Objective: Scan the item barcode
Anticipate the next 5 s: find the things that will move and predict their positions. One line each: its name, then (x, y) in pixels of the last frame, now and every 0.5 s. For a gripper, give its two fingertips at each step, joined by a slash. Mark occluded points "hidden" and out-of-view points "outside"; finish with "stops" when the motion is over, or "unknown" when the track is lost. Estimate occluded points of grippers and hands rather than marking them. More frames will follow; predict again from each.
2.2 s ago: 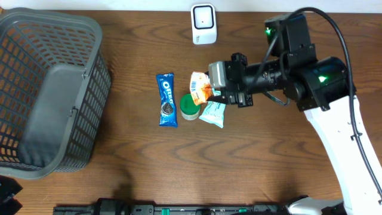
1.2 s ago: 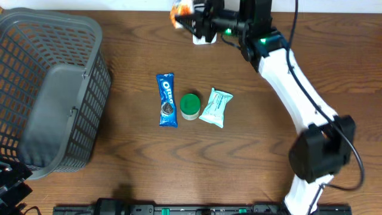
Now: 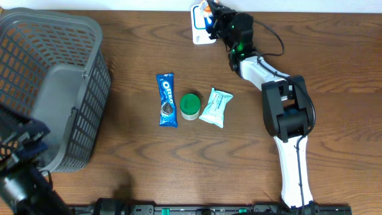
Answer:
orange and white snack packet: (207, 8) (211, 13) (221, 13) (230, 12) hidden hidden (381, 134) stops
light teal packet: (216, 107) (216, 107) (216, 107) (216, 107) (216, 107) (216, 107) (216, 107) (216, 107) (216, 107) (223, 111) (234, 124)
robot's left gripper: outside outside/(3, 82) outside/(3, 82) outside/(3, 82) outside outside outside/(13, 130) outside/(12, 153) stops
robot's right gripper: (209, 3)/(205, 11) (202, 11)/(198, 21) (199, 5)/(196, 12) (238, 13)/(239, 18) (381, 56)/outside outside outside (240, 71)/(260, 83) (213, 99)/(233, 109) (221, 113)/(221, 113) (243, 120)/(244, 120)

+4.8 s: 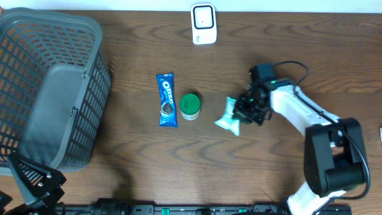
light teal packet: (232, 116) (237, 134) (241, 141) (244, 141) (246, 137) (249, 137) (253, 138) (253, 138) (247, 136) (245, 152) (237, 94)
robot's left gripper: outside/(12, 153) outside/(15, 151) outside/(17, 149) (8, 150)/(49, 127) (43, 131)/(73, 116) (70, 117)/(111, 114) (62, 120)/(107, 117) (99, 101)/(135, 108) (104, 104)/(139, 111) (107, 110)/(140, 117) (108, 111)/(141, 117)
robot's right gripper: (236, 119)/(236, 119) (241, 133)/(241, 134) (240, 146)/(241, 146) (239, 135)/(239, 136) (242, 137)/(242, 137) (245, 137)/(245, 137) (248, 138)/(248, 138) (249, 138)/(249, 138) (243, 137)/(243, 137) (243, 152)/(243, 153) (233, 108)/(233, 108)

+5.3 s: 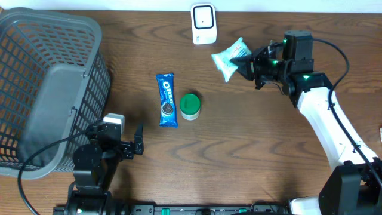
light teal packet: (232, 59) (234, 23) (221, 17) (210, 13) (234, 30) (338, 65) (373, 113) (368, 133) hidden hidden hidden
robot's left gripper: (109, 116)/(142, 122) (110, 118)/(142, 125) (111, 120)/(142, 126) (111, 120)/(142, 126) (111, 121)/(142, 127) (111, 121)/(142, 127) (111, 121)/(142, 127) (111, 121)/(142, 127) (108, 100)/(142, 109) (87, 104)/(123, 103) (79, 104)/(116, 101)
robot's right gripper: (233, 61)/(233, 62) (230, 28)/(230, 28) (218, 11)/(218, 11) (211, 15)/(211, 15) (228, 30)/(228, 30) (357, 64)/(357, 64) (378, 114)/(378, 131) (362, 77)/(373, 104) (298, 47)/(321, 69) (291, 58)/(316, 78) (283, 56)/(309, 74)

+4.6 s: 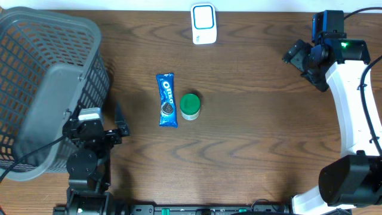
white jar with green lid: (190, 106) (190, 106) (190, 106) (190, 106) (190, 106) (190, 106) (186, 108) (202, 109) (232, 105) stops
robot's left gripper: (79, 107)/(116, 102) (95, 101)/(131, 105) (131, 111)/(159, 128) (120, 116)/(151, 128) (113, 122)/(144, 131) stops
robot's right gripper: (291, 59)/(316, 80) (269, 54)/(295, 70) (192, 87)/(219, 91) (181, 101)/(209, 104) (177, 95)/(202, 102) (172, 94)/(198, 101) (173, 108)/(196, 113) (195, 111)/(211, 113) (219, 111)/(243, 99) (224, 100)/(255, 108) (229, 90)/(236, 116)

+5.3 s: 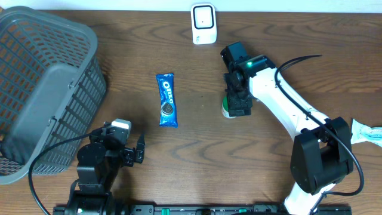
robot's right gripper: (232, 87)/(235, 113) (230, 96)/(235, 118) (227, 101)/(239, 111) (227, 107)/(253, 96) (238, 99)/(263, 118) (226, 95)/(237, 121) (226, 107)/(235, 127) (227, 109)/(242, 116) (223, 118)/(247, 110) (221, 107)/(248, 107) (223, 113)/(249, 112)

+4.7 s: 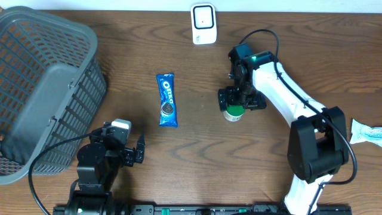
white jar with green lid: (234, 108) (234, 108) (237, 112) (232, 116) (221, 123) (214, 121) (211, 75) hidden hidden hidden hidden
robot's right gripper: (223, 109)/(250, 109) (221, 116)/(246, 115) (227, 115)/(244, 115) (221, 114)/(239, 116) (209, 129)/(227, 131) (203, 131)/(221, 131) (196, 82)/(215, 80) (200, 26)/(220, 23) (196, 8)/(214, 6) (198, 14)/(215, 11) (197, 14)/(214, 11)

